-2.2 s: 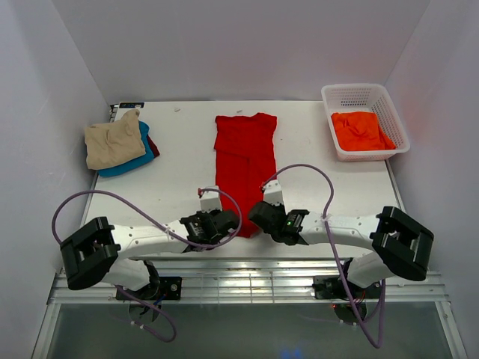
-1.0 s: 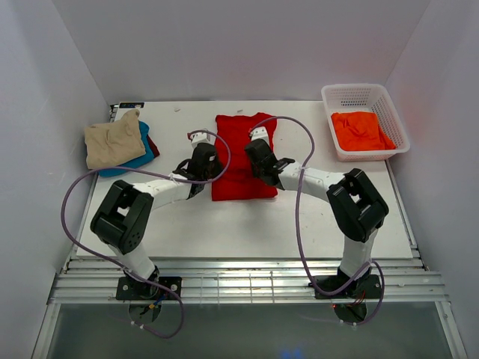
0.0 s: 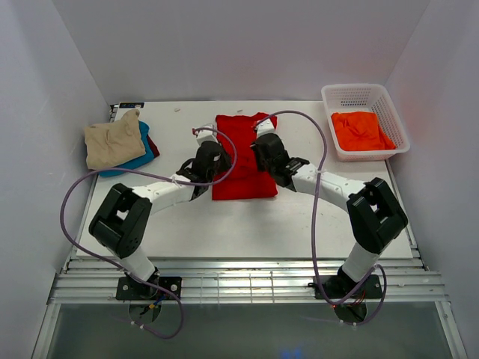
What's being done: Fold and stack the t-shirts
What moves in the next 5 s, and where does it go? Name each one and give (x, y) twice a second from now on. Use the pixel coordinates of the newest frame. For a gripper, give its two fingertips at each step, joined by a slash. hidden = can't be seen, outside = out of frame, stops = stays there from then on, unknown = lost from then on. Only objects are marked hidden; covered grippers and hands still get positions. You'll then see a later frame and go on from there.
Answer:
red t-shirt: (245, 157) (245, 157) (245, 157) (247, 163) (249, 168) (249, 173) (248, 179) (245, 185) stops
robot's left gripper: (225, 158)/(230, 157) (243, 186)/(243, 186) (242, 188)/(242, 188) (242, 196)/(242, 196) (248, 205)/(248, 205) (247, 209)/(247, 209) (246, 218)/(246, 218) (220, 219)/(243, 218) (195, 225)/(219, 222) (201, 223)/(224, 221) (212, 223)/(221, 222)
robot's right gripper: (260, 157)/(264, 156) (248, 179)/(248, 179) (241, 179)/(242, 178) (240, 170)/(241, 170) (247, 151)/(248, 151) (258, 156)/(261, 154) (265, 201)/(272, 198) (269, 217)/(283, 213) (270, 222)/(285, 219) (268, 224)/(282, 221) (268, 224)/(274, 223)

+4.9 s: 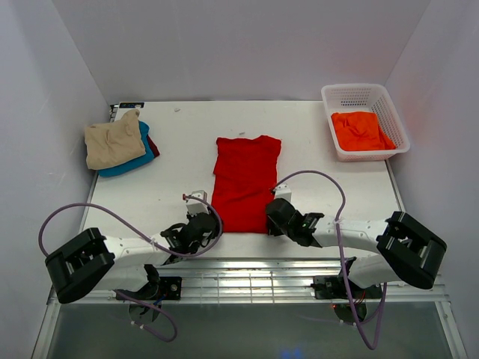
red t-shirt: (245, 185) (245, 188) (245, 209) (246, 196) (247, 186) (248, 181) (251, 174) (249, 171) stops
robot's left gripper: (211, 223)/(222, 222) (216, 228)/(216, 228) (212, 248)/(212, 248) (212, 224)/(212, 224) (216, 192)/(216, 192) (218, 180)/(218, 180) (222, 165)/(222, 165) (201, 145)/(222, 140) (240, 164)/(240, 164) (242, 176)/(242, 176) (243, 176)/(243, 176)
robot's right gripper: (268, 224)/(274, 223) (268, 228)/(268, 228) (268, 251)/(269, 250) (274, 228)/(275, 228) (276, 195)/(277, 194) (275, 179)/(276, 179) (274, 164)/(275, 164) (268, 140)/(292, 136) (259, 148)/(259, 148) (252, 166)/(253, 166) (252, 176)/(252, 175)

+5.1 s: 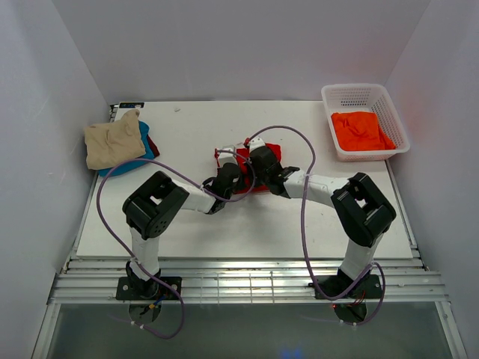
red t-shirt: (249, 170) (241, 174) (238, 178) (241, 189) (237, 195) (236, 196) (235, 195) (233, 194) (233, 193) (232, 189) (231, 184)
robot's left gripper: (243, 176)/(243, 176) (242, 180)/(242, 180) (244, 185)/(244, 185) (241, 200)/(241, 200) (226, 202)/(227, 202) (202, 193)/(212, 192) (198, 208)/(219, 206) (198, 208)/(218, 204) (211, 200)/(229, 196) (223, 194)/(228, 193) (219, 183)/(221, 183)
robot's right gripper: (251, 177)/(252, 177) (249, 175)/(250, 175) (242, 154)/(242, 154) (248, 150)/(248, 150) (264, 156)/(273, 153) (261, 182)/(262, 182) (252, 197)/(253, 197) (250, 195)/(251, 195) (249, 194)/(249, 194) (245, 195)/(245, 195) (248, 200)/(252, 198)

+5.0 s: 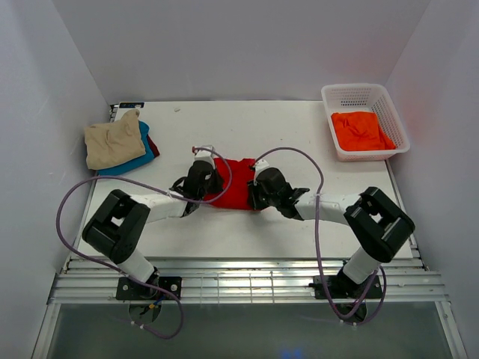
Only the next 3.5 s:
red t-shirt: (231, 184) (192, 142) (161, 121) (148, 123) (135, 124) (126, 129) (122, 133) (121, 135)
robot's left gripper: (218, 179)/(220, 179) (185, 135)/(187, 135) (150, 108)/(152, 108) (128, 111)/(130, 110) (118, 113)/(120, 113) (103, 123)/(105, 123) (97, 140)/(102, 138) (45, 109)/(70, 89)
robot's right gripper: (248, 201)/(253, 198) (257, 200)/(262, 198) (257, 203)/(261, 200) (255, 205)/(260, 203) (255, 206)/(259, 203) (255, 204)/(259, 201) (255, 204)/(259, 201) (258, 199)/(263, 196)

